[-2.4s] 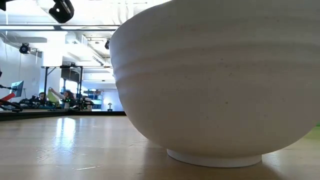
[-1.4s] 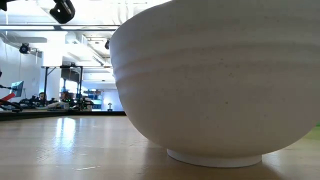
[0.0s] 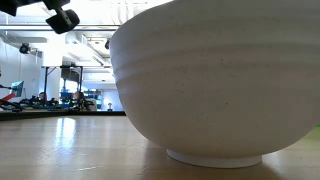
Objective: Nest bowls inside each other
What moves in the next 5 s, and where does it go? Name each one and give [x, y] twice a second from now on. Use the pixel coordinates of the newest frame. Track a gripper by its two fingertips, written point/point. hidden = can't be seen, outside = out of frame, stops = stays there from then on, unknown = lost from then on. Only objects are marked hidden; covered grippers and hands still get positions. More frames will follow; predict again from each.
robot's right gripper: outside outside outside outside outside [207, 32]/[207, 32] [212, 42]/[212, 43] [189, 45]/[189, 45] [185, 60]/[186, 62] [170, 35]/[174, 42] [162, 42]/[162, 42]

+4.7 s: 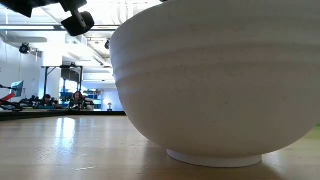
white ribbed bowl: [224, 73] [224, 73] [224, 73] [224, 73] [224, 73] [224, 73] [224, 73] [224, 73] [267, 17] [222, 23] [192, 25]
robot's left gripper: outside outside outside outside outside [82, 15]/[76, 3] [68, 12]/outside [67, 3]/outside outside outside outside
robot's right gripper: [169, 33]/[171, 38] [157, 42]/[157, 42] [155, 51]/[155, 51] [153, 44]/[153, 44] outside [254, 34]/[260, 44] [252, 62]/[269, 77] [254, 96]/[269, 107] [278, 64]/[278, 65] [213, 23]/[213, 23] [196, 53]/[196, 53]

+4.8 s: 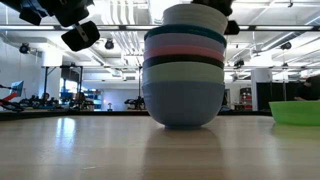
white ribbed bowl: [195, 26] [188, 24] [181, 22] [186, 33] [186, 43] [189, 40] [189, 38] stops
teal bowl: [185, 50] [183, 48] [180, 46] [184, 45] [185, 47] [188, 45] stops
robot's left gripper: outside [97, 6]/outside [99, 7]/outside [100, 4]/outside [100, 2]/outside outside outside outside [100, 0]/outside outside outside
robot's right gripper: [203, 47]/[203, 47] [187, 40]/[187, 40] [186, 50]/[186, 50] [190, 55]/[191, 56] [174, 26]/[177, 32] [170, 35]/[171, 36] [167, 32]/[167, 32] [188, 23]/[188, 24] [185, 25]/[185, 25] [185, 16]/[185, 16] [233, 5]/[233, 5]

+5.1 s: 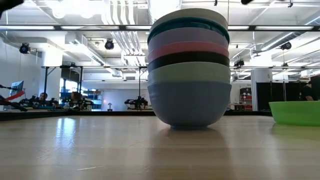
small red bowl: hidden hidden hidden hidden hidden [177, 3] [182, 13] hidden hidden hidden hidden
robot's left gripper: outside outside outside outside outside [175, 9]/[175, 9] [173, 50]/[173, 50] [171, 51]/[171, 50] [171, 49]/[176, 41] [143, 7]/outside [113, 8]/outside
robot's right gripper: [238, 10]/[238, 10] [229, 13]/[229, 13] [227, 2]/[227, 2] [227, 0]/[227, 0] [231, 0]/[231, 0] [261, 6]/[261, 6] [282, 8]/[282, 8] [285, 9]/[285, 9] [285, 8]/[285, 9] outside outside

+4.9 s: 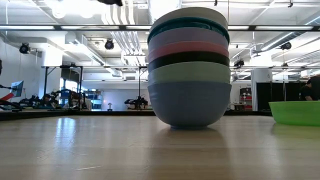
translucent lime green bowl: [305, 113] [305, 113] [305, 113] [305, 113] [305, 113] [305, 113] [305, 112] [302, 109] [226, 21] [183, 8] [183, 11]
robot's left gripper: [120, 4]/outside [87, 9]/outside [95, 2]/outside outside outside stops
robot's right gripper: outside [223, 1]/[223, 2] [264, 37]/[265, 44] [276, 75]/[277, 79] [284, 95]/[286, 97] [296, 105]/[297, 106] [293, 113]/[294, 114] [296, 114]/[296, 114] [224, 16]/[224, 16] outside [182, 11]/[182, 11]

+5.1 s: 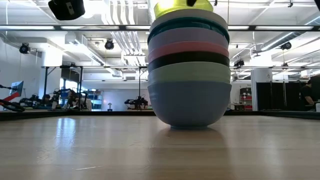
translucent lime green bowl: [183, 12] [187, 17] [185, 22] hidden hidden hidden hidden hidden hidden hidden hidden
robot's left gripper: outside outside outside outside outside outside [160, 0]/outside [163, 16]/[162, 10] [163, 9]/[162, 3] [155, 5]/outside outside
robot's right gripper: [184, 15]/[184, 15] [183, 20]/[183, 22] [180, 21]/[180, 22] [182, 26]/[182, 26] [189, 18]/[189, 23] outside outside [218, 30]/[218, 32] [210, 29]/[210, 30] [206, 8]/[206, 10] outside

